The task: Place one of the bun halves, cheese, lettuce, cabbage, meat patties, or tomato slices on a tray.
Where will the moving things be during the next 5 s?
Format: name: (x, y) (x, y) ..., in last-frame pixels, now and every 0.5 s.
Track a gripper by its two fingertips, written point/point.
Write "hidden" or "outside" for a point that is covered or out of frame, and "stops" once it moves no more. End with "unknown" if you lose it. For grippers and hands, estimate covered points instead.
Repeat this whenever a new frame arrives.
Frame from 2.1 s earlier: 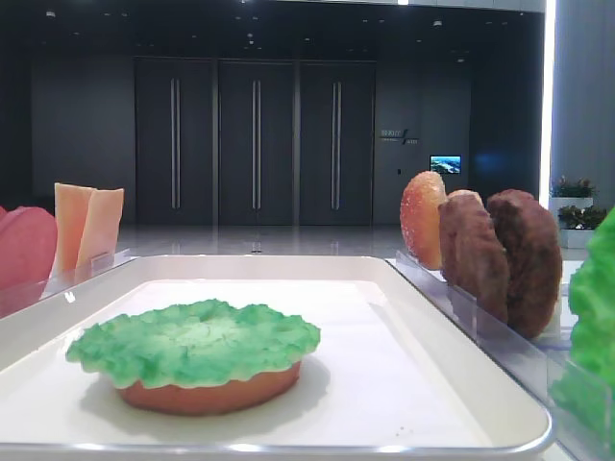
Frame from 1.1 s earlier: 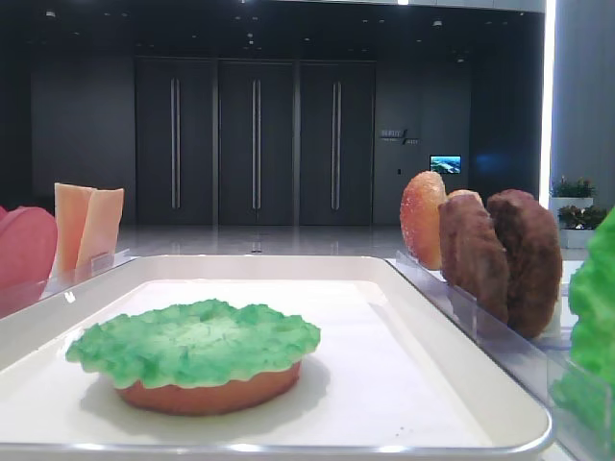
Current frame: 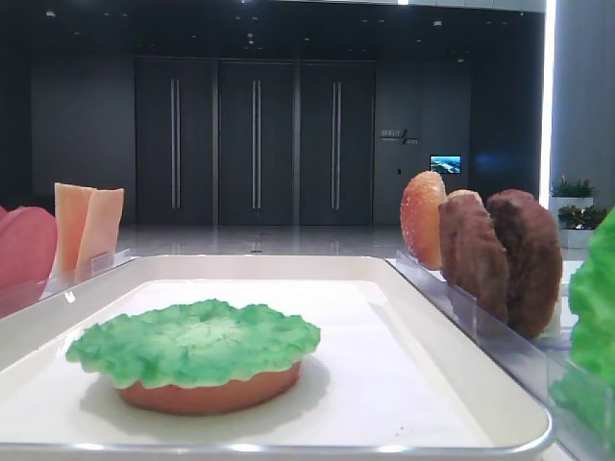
red tomato slice: (18, 264) (18, 264) (18, 264) (18, 264) (18, 264) (18, 264) (16, 264) (15, 264) (24, 239) (37, 208) (49, 177)
robot's left gripper: outside outside outside outside outside/(26, 172) (30, 184)/(88, 188) (40, 233)/(99, 238) (38, 272)/(96, 280) (53, 274)/(63, 275) (57, 258)/(65, 260) (86, 165)/(94, 166)

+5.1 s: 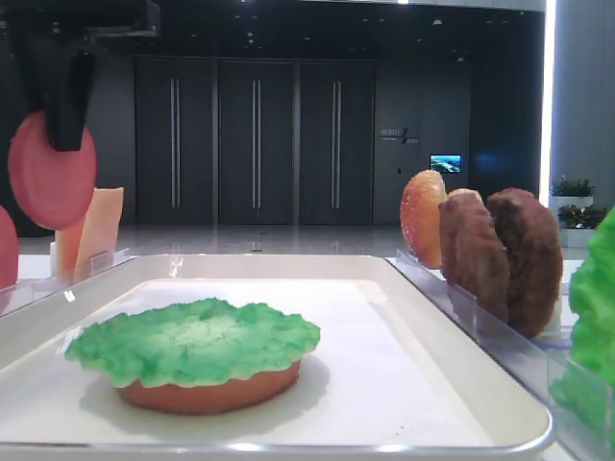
red tomato slice: (52, 170) (102, 131) (152, 91) (202, 52) (303, 66) (210, 194) (191, 215) (196, 239) (189, 249) (179, 262) (167, 278)
robot's left gripper: (78, 166)/(86, 167) (9, 99)/(18, 99) outside (212, 59)/(221, 53) (335, 81)/(343, 71) (239, 228)/(247, 218) (210, 238)/(217, 227) (217, 275)/(224, 265) (208, 288)/(215, 278) (197, 300)/(205, 290) (193, 305)/(208, 288)

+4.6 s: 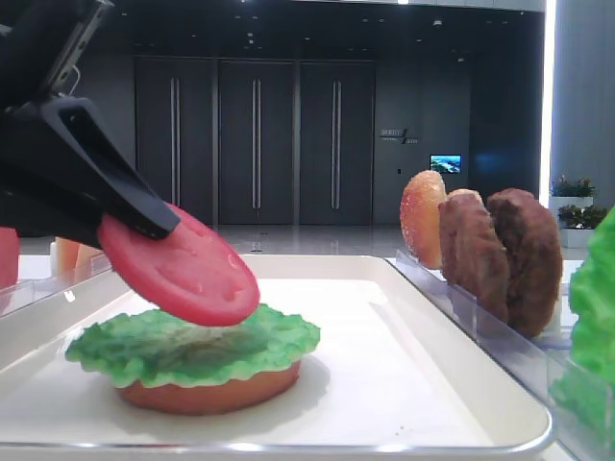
red tomato slice: (179, 262) (165, 280) (155, 291) (155, 292) (151, 297) (143, 309) (139, 321) (137, 328) stops
robot's left gripper: (197, 300)/(205, 290) (190, 309)/(211, 283) (172, 330)/(229, 262) (173, 321)/(230, 255) (140, 343)/(207, 278) (111, 329)/(183, 275) (99, 331)/(168, 283) (80, 320)/(151, 276) (53, 197)/(113, 175) outside outside

